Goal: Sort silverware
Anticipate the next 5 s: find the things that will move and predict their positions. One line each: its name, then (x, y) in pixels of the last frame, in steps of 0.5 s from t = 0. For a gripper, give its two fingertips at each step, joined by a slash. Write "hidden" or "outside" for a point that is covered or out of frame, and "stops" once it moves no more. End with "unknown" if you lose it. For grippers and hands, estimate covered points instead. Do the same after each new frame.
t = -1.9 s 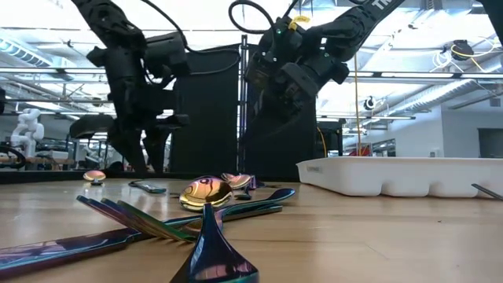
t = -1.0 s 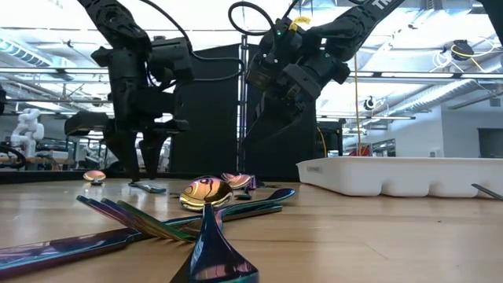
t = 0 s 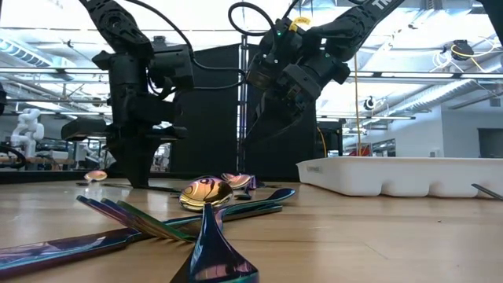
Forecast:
iridescent table knife: (137, 186) (143, 183) (142, 183) (136, 186) (134, 187) (134, 187) (133, 187) (129, 187) (129, 187) (125, 187) (120, 188)
small iridescent spoon: (92, 178) (91, 178) (91, 178) (91, 178) (91, 178) (91, 178) (89, 178) (81, 178) (73, 178) (68, 178) (68, 178)
robot's left gripper: (141, 189)/(137, 190) (140, 189)/(138, 189) (148, 177)/(146, 178) (135, 177)/(133, 177) (133, 138)/(133, 138) (136, 135)/(135, 135) (138, 148)/(131, 148) (138, 160)/(131, 161) (140, 168)/(133, 169) (136, 169)/(128, 170) (136, 169)/(128, 170)
robot's right gripper: (247, 140)/(247, 140) (247, 140)/(247, 140) (246, 139)/(246, 139) (216, 131)/(216, 131) (178, 133)/(178, 133) (159, 149)/(171, 147) (168, 182)/(181, 179) (176, 187)/(180, 186) (180, 194)/(187, 193) (178, 200)/(185, 201) (179, 192)/(185, 191)

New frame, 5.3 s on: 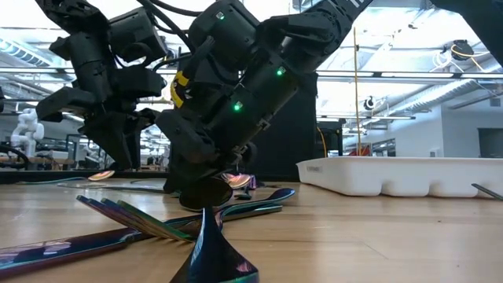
iridescent table knife: (120, 188) (118, 187) (116, 186) (111, 187) (101, 189) (101, 189) (101, 189) (103, 189) (110, 189) (117, 189) (121, 189)
large iridescent spoon: (211, 228) (209, 228) (206, 221) (206, 210) (209, 208) stops
robot's left gripper: (136, 169)/(128, 170) (133, 175)/(127, 174) (149, 167)/(145, 165) (141, 178)/(137, 175) (134, 191)/(129, 188) (139, 188)/(135, 185) (126, 178)/(122, 173) (158, 153)/(154, 150) (175, 146)/(172, 145) (196, 131)/(193, 130) (195, 131)/(193, 130)
robot's right gripper: (181, 192)/(187, 191) (185, 187)/(191, 184) (188, 183)/(193, 178) (190, 182)/(194, 178) (189, 182)/(194, 178) (177, 156)/(180, 154) (182, 171)/(185, 170) (200, 194)/(202, 193) (201, 194)/(203, 191) (201, 175)/(203, 172) (199, 171)/(201, 169)

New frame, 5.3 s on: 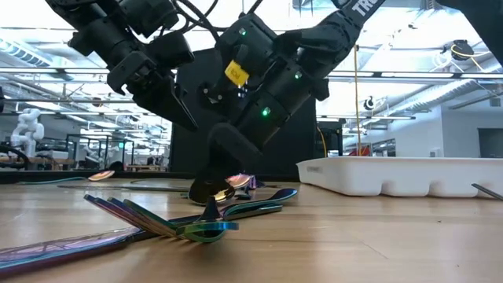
robot's left gripper: (195, 131)/(193, 130) (155, 158)/(151, 157) (148, 176)/(143, 176) (147, 189)/(141, 191) (148, 189)/(142, 191) (150, 189)/(144, 190) (155, 183)/(149, 185) (160, 176)/(155, 178) (161, 175)/(156, 177) (161, 175)/(156, 177) (157, 177)/(152, 179)
robot's right gripper: (198, 183)/(200, 180) (198, 188)/(201, 186) (201, 190)/(204, 188) (203, 190)/(203, 190) (201, 178)/(204, 176) (198, 185)/(204, 182) (204, 189)/(205, 189) (204, 188)/(204, 188) (197, 181)/(203, 179) (187, 168)/(194, 167) (191, 162)/(194, 163)

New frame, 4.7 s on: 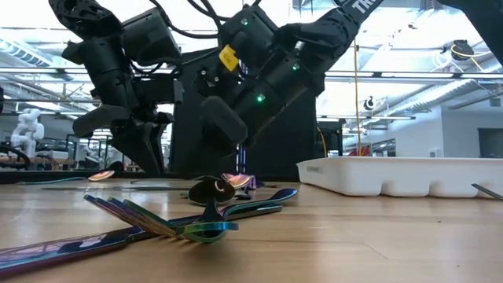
pinkish iridescent spoon: (219, 187) (219, 187) (219, 187) (219, 187) (218, 187) (217, 187) (213, 187) (214, 187) (208, 188) stops
robot's left gripper: (161, 175)/(156, 177) (156, 177)/(152, 179) (150, 181)/(146, 182) (151, 181)/(147, 182) (151, 181)/(146, 180) (165, 169)/(162, 168) (161, 167)/(158, 165) (172, 165)/(170, 163) (176, 163)/(174, 162) (161, 170)/(159, 169) (162, 173)/(159, 173)
robot's right gripper: (188, 165)/(194, 164) (197, 166)/(199, 166) (211, 183)/(213, 182) (211, 183)/(212, 182) (212, 186)/(213, 185) (217, 193)/(218, 190) (212, 192)/(214, 189) (207, 180)/(212, 177) (200, 185)/(204, 184) (205, 191)/(205, 190) (203, 190)/(203, 190)

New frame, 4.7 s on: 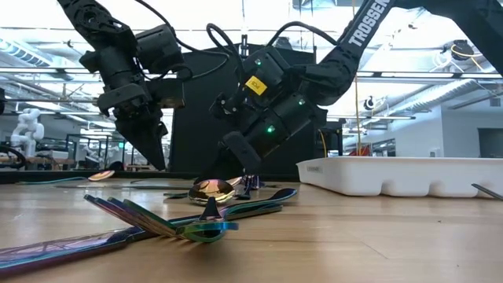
iridescent table knife: (127, 187) (128, 187) (144, 187) (160, 188) (158, 188) (153, 188) (154, 188) (152, 188) stops
robot's left gripper: (161, 170)/(159, 169) (160, 174)/(157, 174) (147, 180)/(143, 180) (159, 185)/(154, 188) (142, 188)/(138, 190) (184, 156)/(186, 154) (182, 184)/(187, 184) (186, 175)/(191, 175) (183, 173)/(188, 172) (173, 185)/(177, 186) (171, 190)/(175, 191)
robot's right gripper: (205, 192)/(205, 192) (200, 187)/(200, 187) (199, 177)/(199, 177) (195, 171)/(195, 171) (202, 171)/(202, 171) (274, 91)/(274, 91) (368, 15)/(368, 15) (378, 4)/(378, 4) (371, 17)/(371, 17) stops

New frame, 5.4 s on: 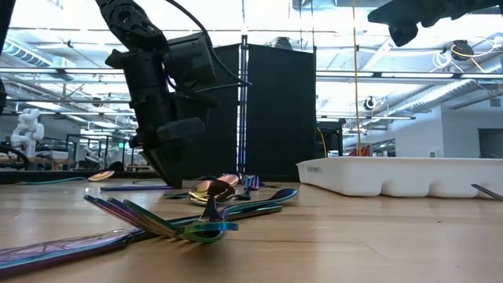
robot's left gripper: (170, 191)/(174, 192) (171, 191)/(173, 191) (171, 190)/(173, 190) (172, 184)/(173, 184) (173, 184)/(174, 184) (175, 180)/(176, 180) (177, 165)/(178, 164) (177, 169)/(182, 167) (173, 179)/(178, 178) (172, 189)/(177, 190) (169, 190)/(173, 191)
robot's right gripper: (371, 18)/(371, 18) (371, 18)/(371, 18) (371, 18)/(371, 18) (371, 18)/(371, 18) (358, 50)/(358, 50) (306, 75)/(306, 75) (298, 88)/(298, 88) (296, 88)/(296, 88) (293, 84)/(293, 84) (295, 88)/(295, 88) (295, 88)/(295, 88)

